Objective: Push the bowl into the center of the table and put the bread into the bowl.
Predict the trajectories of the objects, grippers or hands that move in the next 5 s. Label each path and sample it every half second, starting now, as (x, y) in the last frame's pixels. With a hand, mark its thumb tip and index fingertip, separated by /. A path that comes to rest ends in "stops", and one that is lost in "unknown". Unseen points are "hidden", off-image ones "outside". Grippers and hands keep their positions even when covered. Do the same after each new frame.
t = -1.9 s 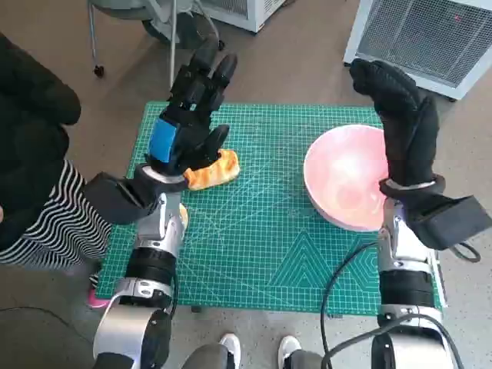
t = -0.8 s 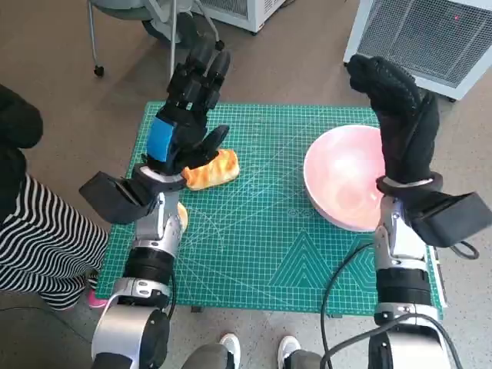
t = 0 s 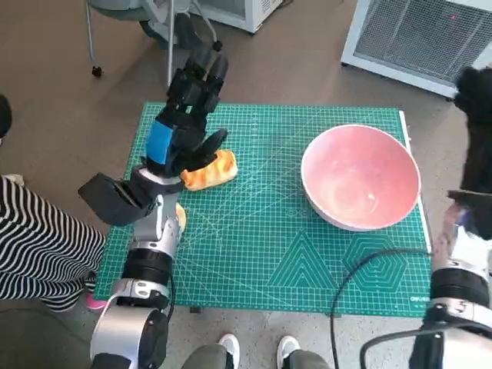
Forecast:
pink bowl: (361, 178) (361, 178) (357, 177) (353, 176) (343, 175) (325, 176) (311, 177) (302, 179) (295, 181) stops
left robot hand: (224, 131)/(206, 44) (221, 132)/(203, 44) (218, 133)/(199, 42) (214, 133)/(195, 41) (210, 133)/(191, 41) (207, 132)/(186, 43) (206, 133)/(185, 45) (206, 134)/(187, 48) (208, 135)/(190, 51) (216, 135)/(198, 49) (204, 139)/(195, 58)
right robot hand: (490, 115)/(464, 73) (490, 138)/(469, 110) (476, 137)/(449, 118) (459, 137)/(428, 126) (442, 134)/(408, 129) (422, 129)/(387, 124) (412, 121)/(376, 117) (416, 112)/(378, 106) (421, 103)/(376, 92) (429, 97)/(364, 67) (429, 101)/(358, 64)

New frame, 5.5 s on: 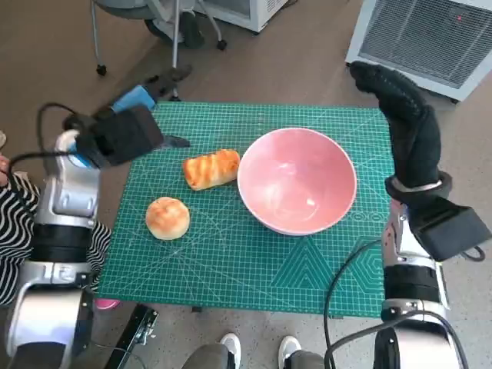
oblong striped bread: (210, 170) (210, 170) (210, 170) (210, 170) (210, 170) (211, 169) (211, 169) (211, 168) (211, 168) (204, 158) (207, 111)
left robot hand: (188, 144)/(189, 69) (197, 156)/(204, 88) (202, 163)/(210, 103) (200, 172)/(210, 118) (196, 182)/(212, 134) (198, 185)/(213, 143) (200, 185)/(212, 148) (201, 184)/(212, 150) (201, 184)/(212, 149) (197, 175)/(205, 142) (198, 131)/(205, 92)
right robot hand: (428, 108)/(354, 67) (427, 108)/(353, 69) (428, 107)/(355, 69) (433, 107)/(358, 70) (437, 109)/(363, 71) (440, 109)/(366, 70) stops

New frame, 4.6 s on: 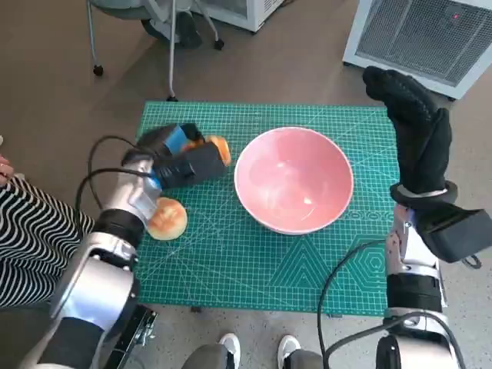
oblong striped bread: (203, 155) (214, 106) (246, 109) (274, 149) (290, 174) (295, 184) stops
left robot hand: (195, 172)/(203, 140) (204, 127)/(212, 86) (232, 130)/(247, 87) (255, 162)/(280, 128) (268, 183)/(299, 151) (272, 189)/(304, 147) (245, 197)/(278, 144) (200, 208)/(231, 151) (154, 220)/(184, 157) (146, 231)/(180, 172) (150, 236)/(183, 184)

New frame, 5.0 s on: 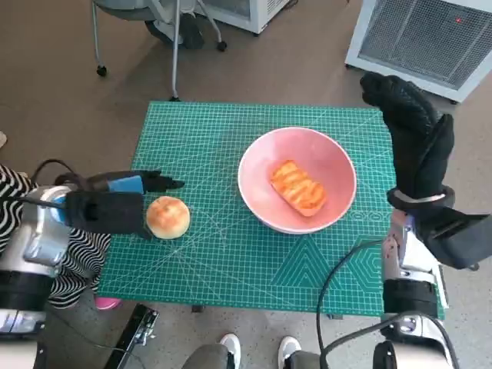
round bread bun: (166, 218) (167, 218) (173, 208) (182, 209) (199, 181) (261, 159) (286, 167) (273, 193) (275, 197) stops
left robot hand: (150, 236)/(183, 184) (157, 234)/(188, 191) (161, 224)/(191, 187) (168, 221)/(199, 192) (181, 195)/(215, 163) (243, 174)/(281, 141) (267, 183)/(309, 151) (266, 191)/(315, 146) (268, 173)/(307, 89) (266, 130)/(271, 17) (258, 121)/(257, 5)
right robot hand: (447, 116)/(367, 77) (453, 115)/(370, 74) (454, 116)/(371, 75) (455, 114)/(372, 74) (454, 114)/(372, 76) (454, 114)/(371, 75) (460, 118)/(377, 78) (467, 121)/(384, 78) (467, 119)/(385, 75) (474, 105)/(385, 59) (473, 97)/(382, 51)

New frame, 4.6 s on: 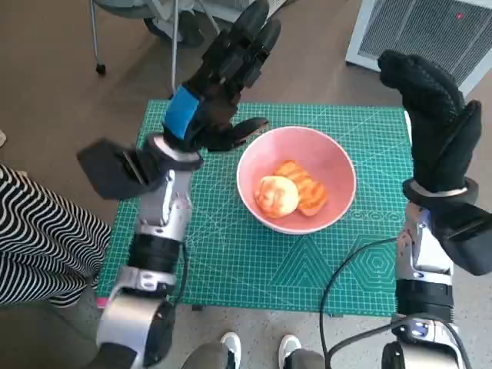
left robot hand: (265, 121)/(264, 3) (256, 121)/(255, 6) (247, 121)/(247, 9) (238, 121)/(239, 12) (236, 120)/(238, 13) (234, 119)/(236, 14) (232, 118)/(234, 15) (239, 121)/(241, 18) (240, 127)/(241, 26) (238, 131)/(238, 30) (237, 135)/(235, 35)
right robot hand: (475, 102)/(385, 55) (473, 96)/(381, 50) (470, 89)/(377, 45) (467, 82)/(374, 40) (463, 81)/(371, 41) (458, 81)/(368, 43) (453, 80)/(365, 44) (448, 77)/(363, 42) (447, 76)/(363, 41) (449, 75)/(364, 40) (443, 76)/(361, 43)

